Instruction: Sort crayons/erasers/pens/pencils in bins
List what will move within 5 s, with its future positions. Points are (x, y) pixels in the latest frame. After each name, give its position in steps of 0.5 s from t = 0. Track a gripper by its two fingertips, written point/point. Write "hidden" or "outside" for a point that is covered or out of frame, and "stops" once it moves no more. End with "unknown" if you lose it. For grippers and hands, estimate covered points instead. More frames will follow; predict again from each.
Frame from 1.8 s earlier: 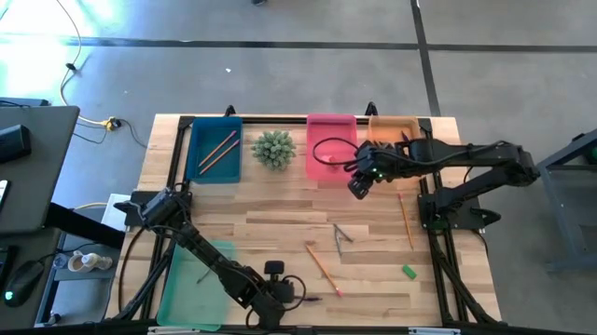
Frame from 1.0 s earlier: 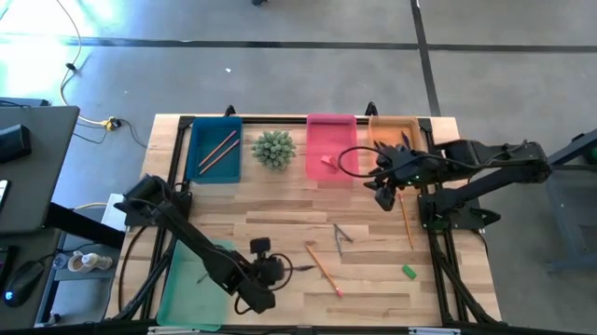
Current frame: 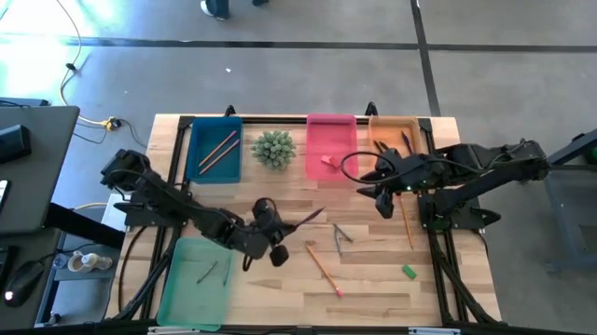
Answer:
purple pen: (309, 219) (328, 205) (334, 197) (338, 193) (339, 191) (340, 190) hidden hidden hidden (383, 146) (386, 152)
robot's left gripper: (294, 227)/(294, 228) (315, 214)/(315, 215) (326, 208)/(326, 209) (327, 205)/(327, 206) (327, 205)/(327, 206) (327, 202)/(327, 203) (326, 192)/(326, 200) (323, 170)/(325, 179) (320, 163)/(322, 173) (318, 157)/(321, 167) (315, 152)/(320, 161)
robot's right gripper: (358, 191)/(361, 181) (356, 204)/(356, 193) (352, 201)/(353, 189) (330, 202)/(333, 190) (329, 198)/(330, 193) (330, 196)/(330, 195) (338, 192)/(338, 191) (356, 174)/(357, 173) (366, 149)/(366, 148) (386, 139)/(386, 138) (393, 150)/(394, 149)

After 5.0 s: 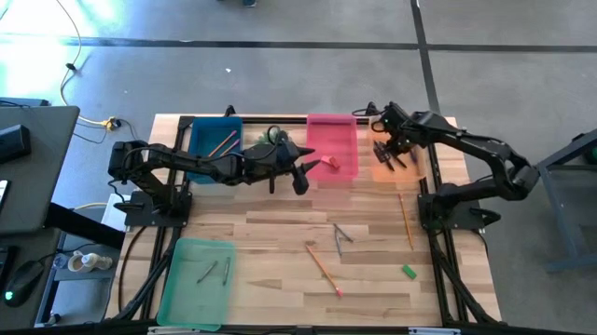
robot's left gripper: (315, 152)/(320, 161) (312, 147)/(317, 155) (311, 145)/(316, 153) (310, 144)/(315, 152) (310, 134)/(316, 143) (309, 134)/(314, 143) (305, 157)/(308, 167) (308, 170)/(310, 180) stops
robot's right gripper: (393, 150)/(394, 149) (397, 152)/(397, 152) (395, 157)/(396, 156) (392, 152)/(398, 149) (392, 151)/(397, 148) (391, 169)/(397, 167) (393, 196)/(399, 195) (394, 210)/(400, 209) (386, 211)/(392, 208) (394, 204)/(400, 202) (398, 201)/(405, 199)

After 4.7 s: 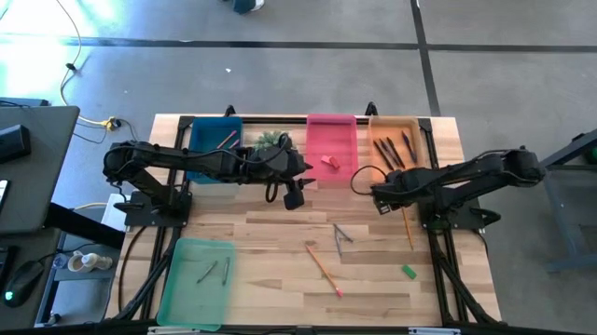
orange pencil: (406, 221) (406, 221) (406, 221) (406, 221) (407, 221) (401, 227) (395, 232) (395, 234) (389, 234) (373, 230) (358, 221)
robot's left gripper: (312, 169)/(315, 179) (312, 169)/(314, 180) (312, 169)/(314, 180) (311, 170)/(313, 180) (311, 170)/(313, 180) (311, 170)/(313, 180) (309, 169)/(311, 180) (286, 157)/(289, 167) (280, 174)/(283, 183) (283, 190)/(285, 198) (287, 197)/(289, 206)
robot's right gripper: (396, 202)/(402, 199) (401, 202)/(407, 199) (401, 206)/(407, 203) (403, 211)/(408, 209) (403, 214)/(405, 213) (388, 222)/(389, 221) (387, 223)/(388, 222) (387, 223)/(387, 223) (380, 224)/(380, 224) (369, 223)/(369, 223) (353, 213)/(353, 213)

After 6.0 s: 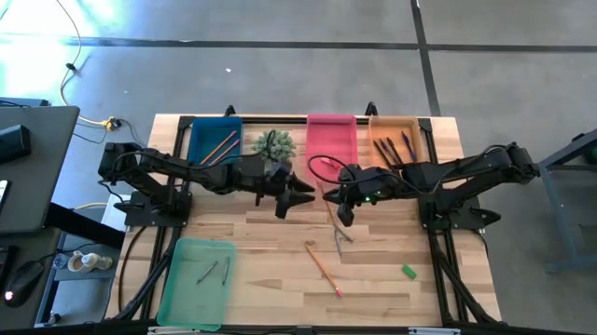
orange pencil: (326, 203) (324, 199) (322, 196) (319, 191) (317, 188) (317, 187) (317, 186) (315, 180) stops
robot's left gripper: (315, 191)/(315, 198) (316, 179)/(316, 186) (317, 176)/(316, 183) (317, 170)/(316, 177) (317, 168)/(317, 173) (317, 171)/(317, 171) (317, 171)/(317, 171) (316, 164)/(316, 165) (314, 172)/(315, 173) stops
robot's right gripper: (324, 197)/(324, 197) (323, 195)/(323, 195) (319, 190)/(319, 190) (317, 182)/(317, 182) (315, 179)/(315, 179) (315, 178)/(315, 178) (316, 180)/(317, 176) (325, 168)/(327, 160) (311, 152)/(314, 145) (308, 159)/(311, 151) (309, 163)/(312, 155)

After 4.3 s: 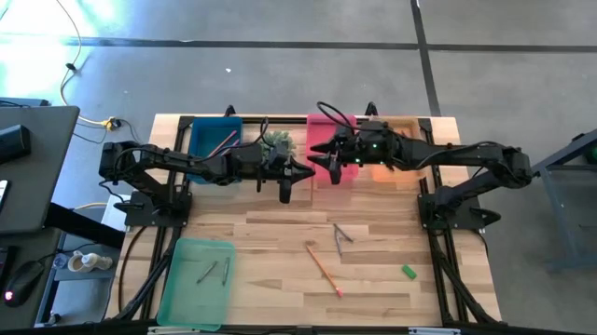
orange pencil: (312, 181) (312, 181) (312, 177) (312, 176) (293, 162) (244, 133) (222, 137) (223, 145) (224, 154) (225, 160) (225, 160)
robot's left gripper: (314, 172)/(315, 173) (314, 172)/(315, 173) (314, 165)/(314, 166) (314, 166)/(314, 166) (299, 153)/(299, 153) (248, 121)/(248, 121) (223, 128)/(223, 128) (223, 133)/(223, 133) (223, 138)/(225, 138) (220, 132)/(228, 136) (233, 116)/(240, 121)
robot's right gripper: (307, 158)/(310, 150) (309, 161)/(312, 153) (309, 165)/(312, 158) (310, 157)/(312, 149) (317, 138)/(320, 131) (322, 139)/(325, 131) (322, 140)/(326, 132) (324, 143)/(327, 135) (325, 146)/(329, 138) (328, 164)/(331, 157) (338, 187)/(342, 180)

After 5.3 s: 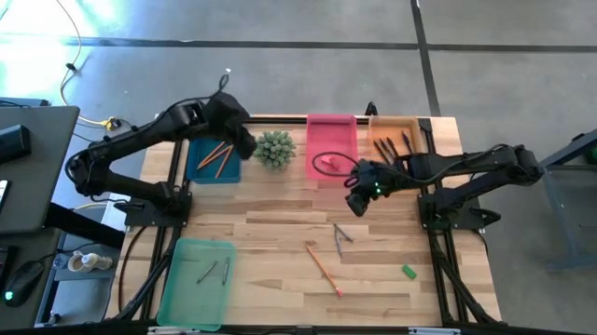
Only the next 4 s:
gray crayon: (343, 233) (343, 233) hidden hidden hidden hidden hidden (315, 204) (304, 205)
robot's left gripper: (248, 132)/(254, 138) (276, 159)/(279, 168) (271, 173)/(275, 182) (261, 180)/(265, 189) (260, 188)/(264, 197) (259, 191)/(262, 201) (265, 202)/(267, 212) (269, 211)/(271, 220) (289, 210)/(288, 220)
robot's right gripper: (346, 198)/(352, 192) (347, 221)/(354, 214) (345, 237)/(352, 231) (346, 241)/(354, 235) (352, 238)/(354, 236) (353, 237)/(353, 237) (339, 236)/(339, 236) (326, 218)/(326, 218) (310, 214)/(310, 213)

